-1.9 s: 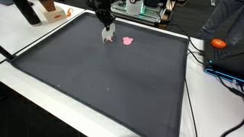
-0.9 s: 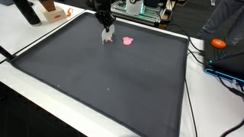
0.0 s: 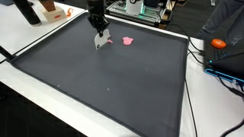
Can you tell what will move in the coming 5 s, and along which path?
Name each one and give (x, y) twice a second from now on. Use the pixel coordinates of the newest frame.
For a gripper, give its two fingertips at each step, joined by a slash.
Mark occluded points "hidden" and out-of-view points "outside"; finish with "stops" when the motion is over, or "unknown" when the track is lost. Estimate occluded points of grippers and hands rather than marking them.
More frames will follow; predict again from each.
white dough scraper: (102, 39) (103, 36) (106, 33) (109, 28) (115, 18) (122, 17) (129, 23) (136, 28) (136, 31) (137, 33) (136, 35)
gripper: (100, 36)/(101, 36) (101, 34)/(102, 34) (105, 31)/(105, 31) (108, 25)/(108, 25) (112, 13)/(113, 13) (124, 9)/(125, 9) (133, 18)/(133, 18) (137, 25)/(138, 25) (140, 29)/(141, 29) (140, 30)/(141, 31) (138, 31)/(139, 32)

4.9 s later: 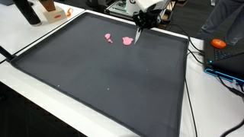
white dough scraper: (138, 35) (131, 36) (122, 35) (110, 30) (100, 27) (95, 26) (95, 24) (96, 21) (98, 21) (103, 20) (108, 19)
gripper: (139, 31)/(140, 31) (134, 32)/(135, 32) (122, 31)/(123, 31) (106, 28)/(107, 28) (96, 25)/(96, 25) (90, 23)/(90, 23) (89, 21)/(90, 21) (92, 19)/(92, 19) (94, 19)/(94, 19) (98, 18)/(98, 18) (104, 17)/(104, 17)

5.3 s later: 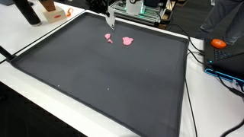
white dough scraper: (110, 18) (116, 18) (121, 18) (128, 17) (133, 12) (135, 10) (136, 10) (135, 20) (133, 28) (131, 31) (128, 32)
gripper: (108, 16)/(108, 16) (114, 17)/(115, 17) (120, 16)/(120, 16) (126, 13)/(127, 13) (133, 9)/(134, 8) (138, 4)/(139, 4) (138, 5)/(139, 4) (136, 17)/(137, 17) (133, 26)/(134, 26) (130, 29)/(130, 29) (127, 32)/(127, 31)

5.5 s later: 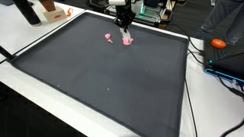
white dough scraper: (125, 34) (127, 36) (127, 37) (127, 37) (125, 36) (122, 35) (121, 33) (120, 33) (122, 34) (125, 37) (126, 39)
gripper: (125, 32)/(126, 32) (126, 33)/(127, 33) (128, 34)/(128, 34) (128, 35)/(128, 35) (124, 35)/(124, 35) (122, 34)/(122, 33) (120, 32)/(120, 32) (119, 31)/(119, 31) (121, 33)/(122, 33) (124, 36)/(125, 36) (125, 38)/(125, 38)

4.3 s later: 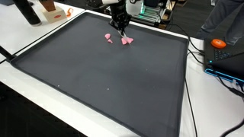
white dough scraper: (124, 37) (126, 39) (125, 40) (124, 39) (125, 34) (126, 21) (117, 10) (105, 9) (101, 14) (97, 19) (96, 23)
gripper: (123, 35)/(124, 35) (125, 38)/(126, 38) (124, 38)/(124, 38) (123, 38)/(124, 38) (125, 32)/(126, 32) (126, 17)/(127, 17) (115, 3)/(116, 3) (102, 3)/(103, 3) (94, 8)/(94, 8) (93, 16)/(93, 16) (93, 21)/(93, 21)

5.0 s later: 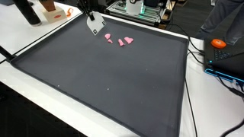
white dough scraper: (96, 23) (98, 26) (102, 29) (107, 31) (113, 34) (120, 35) (126, 35) (129, 33) (132, 32) stops
gripper: (93, 21)/(93, 21) (94, 24)/(95, 24) (99, 26)/(99, 26) (106, 29)/(106, 29) (112, 32)/(112, 32) (119, 33)/(120, 33) (126, 32)/(127, 32) (131, 29)/(131, 29) (134, 29)/(134, 30) stops

